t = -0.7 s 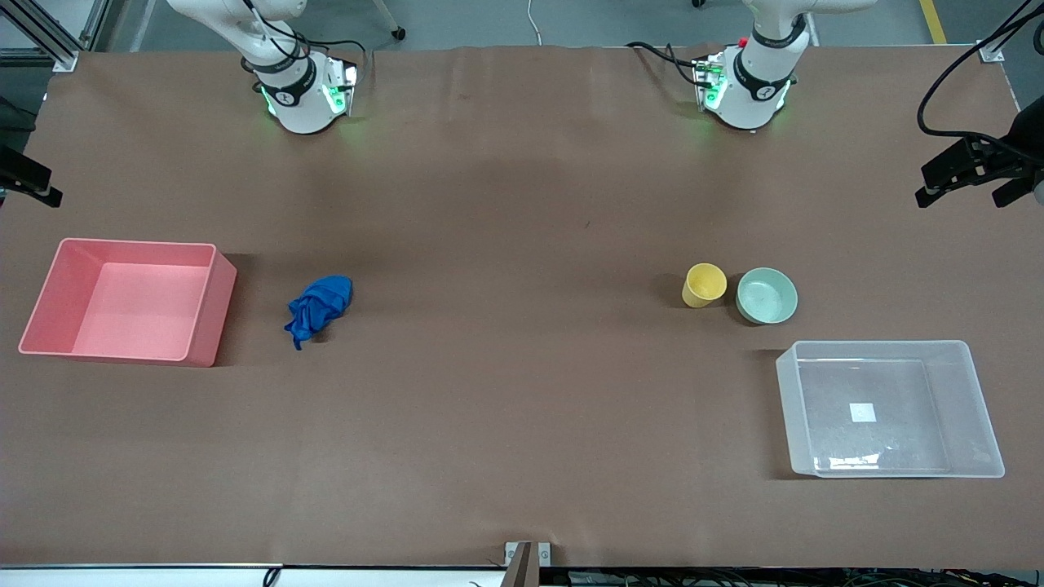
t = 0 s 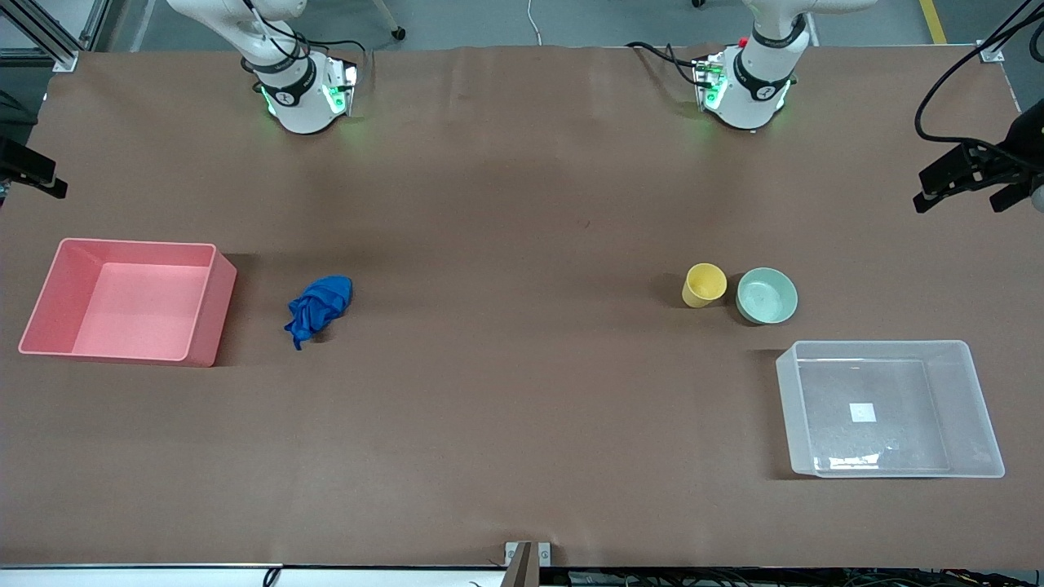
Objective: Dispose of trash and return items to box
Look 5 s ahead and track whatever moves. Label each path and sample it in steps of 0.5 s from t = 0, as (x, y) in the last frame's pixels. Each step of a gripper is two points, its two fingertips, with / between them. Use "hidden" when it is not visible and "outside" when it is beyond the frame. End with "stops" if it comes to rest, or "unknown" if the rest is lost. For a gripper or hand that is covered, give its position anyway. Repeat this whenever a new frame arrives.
crumpled blue cloth: (320, 308) (320, 308) (320, 308) (320, 308) (320, 308) (300, 307) (213, 305) (132, 300) (164, 303) stops
green bowl: (767, 295) (767, 295) (767, 295) (767, 295) (767, 295) (772, 296) (802, 314) (841, 361) (849, 400) stops
robot's left gripper: (924, 211)/(993, 210) (878, 264)/(939, 263) (812, 290)/(859, 288) (780, 299)/(820, 299) (772, 302)/(798, 303) (788, 305)/(791, 305) (822, 313)/(824, 314) (876, 386)/(878, 386) (873, 408)/(875, 408) (863, 406)/(866, 406) (882, 416)/(917, 417)
robot's right gripper: outside/(62, 192) (0, 199)/(73, 204) (179, 283)/(235, 285) (272, 310)/(316, 310) (291, 320)/(324, 320) (304, 315)/(311, 315) (180, 323)/(188, 323) (109, 310)/(116, 310) (142, 312)/(164, 310) (79, 302)/(131, 303) (56, 251)/(116, 264)

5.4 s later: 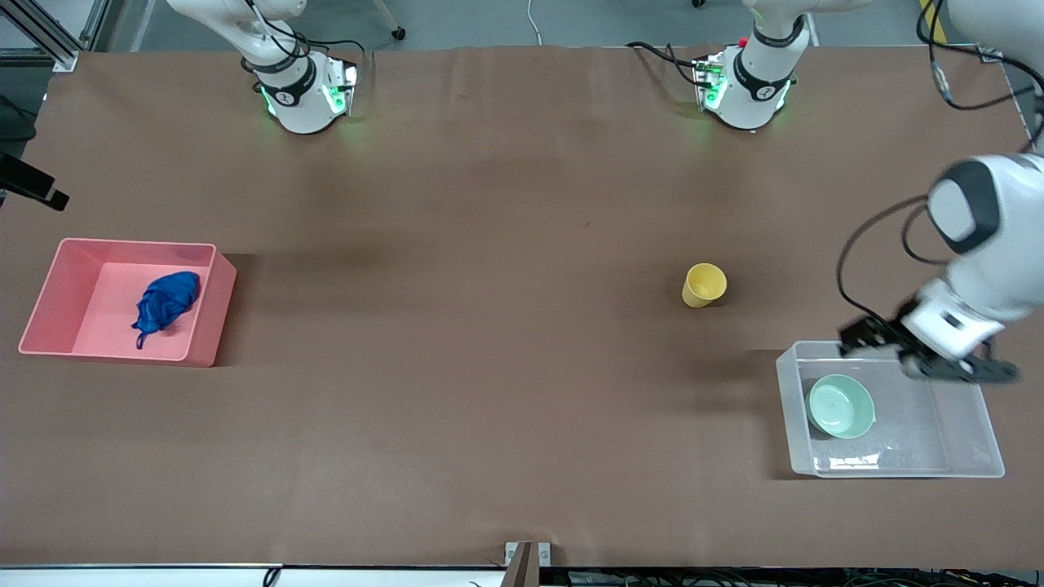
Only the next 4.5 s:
yellow cup: (703, 285) (703, 285) (702, 285) (700, 284) (739, 295) (853, 346) (857, 371) (856, 395) stops
robot's left gripper: (840, 350)/(893, 355) (727, 288)/(772, 299) (698, 279)/(735, 289) (709, 286)/(716, 288) (757, 303)/(758, 303) (876, 359)/(877, 359) (872, 396)/(877, 397) (887, 405)/(931, 411) (916, 350)/(975, 354) (939, 253)/(1004, 259)

